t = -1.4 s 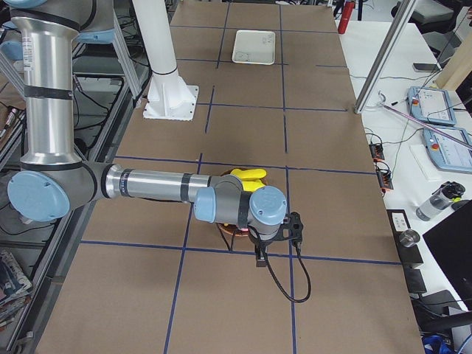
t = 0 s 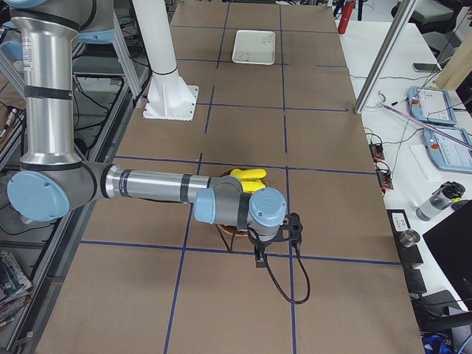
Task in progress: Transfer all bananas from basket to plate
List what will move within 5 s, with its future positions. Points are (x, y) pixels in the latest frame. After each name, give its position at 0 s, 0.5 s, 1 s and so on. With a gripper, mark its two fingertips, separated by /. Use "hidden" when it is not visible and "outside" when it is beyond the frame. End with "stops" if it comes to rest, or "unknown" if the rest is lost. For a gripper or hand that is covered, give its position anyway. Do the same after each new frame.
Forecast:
robot's right gripper: (258, 231)/(259, 259) (258, 230)/(260, 258) (263, 222)/(266, 249) (265, 212)/(270, 238) (262, 200)/(266, 223) (254, 196)/(258, 219) (246, 197)/(250, 218) (242, 200)/(245, 219) (240, 202)/(244, 220) (240, 204)/(243, 221) (238, 205)/(242, 223)

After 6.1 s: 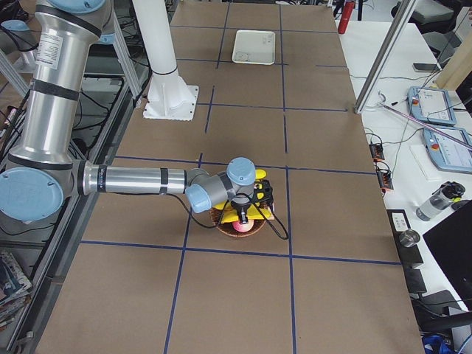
yellow banana: (247, 215) (247, 215) (251, 204) (262, 169) (273, 134) (267, 108) (262, 88) (257, 79) (252, 71) (248, 65) (247, 64)
robot's left gripper: outside outside outside outside outside outside/(267, 1) (277, 14)/(277, 17) (280, 30)/(284, 30) (270, 47)/(277, 42) (258, 56)/(266, 50) (251, 64)/(259, 57)
robot's right gripper: (240, 210)/(242, 220) (242, 212)/(244, 221) (241, 205)/(242, 214) (247, 174)/(248, 183) (268, 128)/(270, 136) (266, 99)/(267, 107) (255, 83)/(255, 90) (245, 70)/(245, 77) (242, 63)/(242, 70) (240, 60)/(241, 68) (239, 59)/(240, 66)

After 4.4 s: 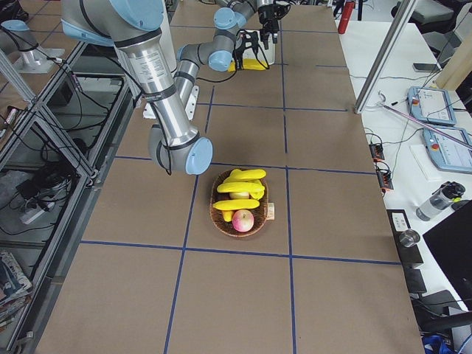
yellow banana: (248, 65) (247, 64) (247, 63) (247, 62) (251, 59) (256, 56) (260, 53) (258, 44) (257, 35) stops
robot's left gripper: (261, 54)/(269, 48) (253, 62)/(261, 56) (250, 66)/(255, 62) (251, 66)/(253, 64) (251, 67)/(254, 64) (260, 67)/(263, 66) (265, 54)/(267, 55) (262, 40)/(263, 42) (262, 36)/(264, 38) stops
robot's right gripper: (241, 61)/(241, 68) (239, 59)/(240, 66) (239, 59)/(240, 66) (238, 59)/(238, 67) (236, 52)/(236, 69) (232, 48)/(233, 67) (236, 59)/(235, 78) (238, 67)/(237, 85) stops

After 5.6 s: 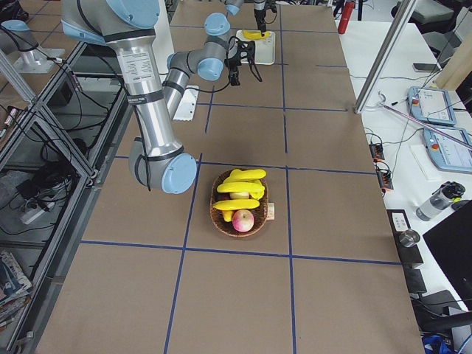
robot's left gripper: (259, 30)/(262, 36) (262, 21)/(267, 27) (264, 17)/(269, 22) (264, 24)/(270, 29) stops
robot's right gripper: (239, 66)/(238, 84) (243, 84)/(242, 102) (241, 113)/(238, 130) (242, 131)/(241, 147) (242, 150)/(243, 166) (241, 161)/(242, 176) (237, 163)/(238, 178) (236, 166)/(236, 182) (236, 171)/(237, 184) (237, 173)/(237, 181) (240, 170)/(240, 177)

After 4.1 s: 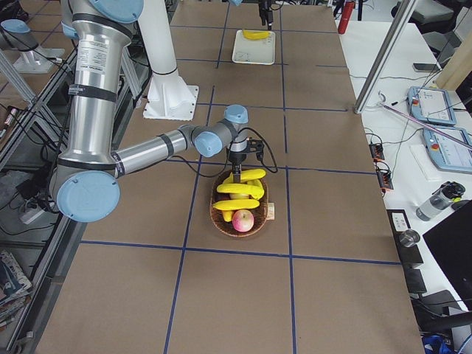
yellow banana: (246, 176) (246, 175) (247, 172) (249, 159) (249, 122) (248, 90) (243, 77) (239, 67) stops
robot's left gripper: (264, 26)/(269, 30) (264, 25)/(269, 29) (264, 25)/(269, 29) (264, 26)/(269, 30) (265, 31)/(270, 35) (265, 42)/(270, 42) (256, 50)/(261, 45) (247, 58)/(252, 52) (243, 64)/(249, 57) (240, 67)/(245, 62) (241, 69)/(243, 67)
robot's right gripper: (236, 171)/(237, 184) (238, 173)/(238, 181) (241, 168)/(240, 176) (241, 150)/(241, 158) (246, 112)/(247, 120) (240, 82)/(241, 90) (235, 70)/(235, 78) (233, 66)/(234, 74) (231, 64)/(232, 72) stops

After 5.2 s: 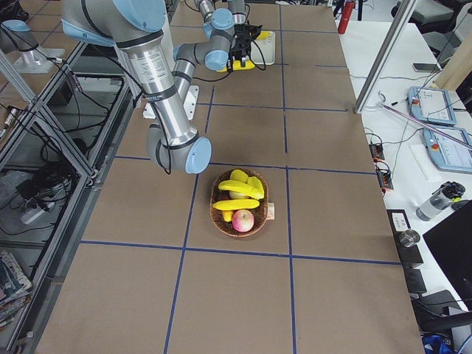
yellow banana: (236, 66) (243, 62) (251, 59) (254, 52) (253, 43) (253, 38) (254, 39) stops
robot's left gripper: (241, 69)/(243, 67) (245, 69)/(248, 67) (258, 64)/(261, 64) (256, 50)/(259, 52) (254, 40)/(256, 43) (257, 37)/(259, 40) (258, 37)/(260, 40) (258, 34)/(262, 40) (258, 30)/(263, 37) (262, 30)/(267, 36) (262, 37)/(268, 42)
robot's right gripper: (230, 60)/(231, 71) (228, 53)/(229, 70) (228, 55)/(229, 73) (234, 62)/(234, 80) (235, 64)/(235, 82) (234, 63)/(234, 81) (234, 62)/(234, 80) (234, 62)/(234, 80) (238, 70)/(237, 88) (239, 98)/(236, 115) (236, 127)/(228, 142)

